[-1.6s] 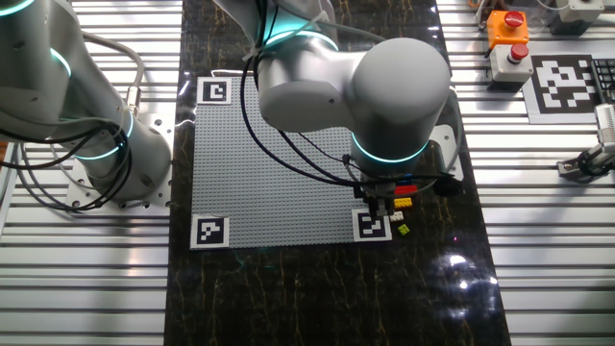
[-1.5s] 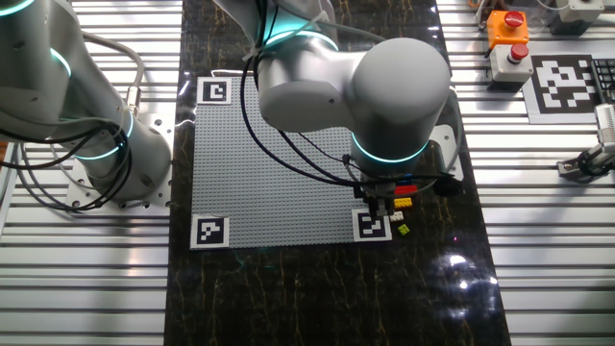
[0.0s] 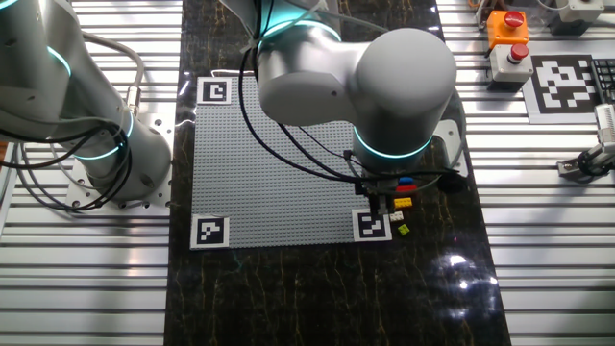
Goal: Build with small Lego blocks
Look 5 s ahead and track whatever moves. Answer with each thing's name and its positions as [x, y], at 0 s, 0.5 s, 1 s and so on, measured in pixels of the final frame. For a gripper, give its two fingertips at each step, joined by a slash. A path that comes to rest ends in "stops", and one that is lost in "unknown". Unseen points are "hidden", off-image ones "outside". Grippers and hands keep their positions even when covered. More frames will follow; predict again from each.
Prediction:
gripper: [375, 200]/[375, 200] [374, 201]/[374, 201] [375, 201]/[375, 201] [374, 200]/[374, 200] [374, 201]/[374, 201] [375, 199]/[375, 199] [374, 188]/[374, 188] [374, 186]/[374, 186] [374, 181]/[374, 181] stops

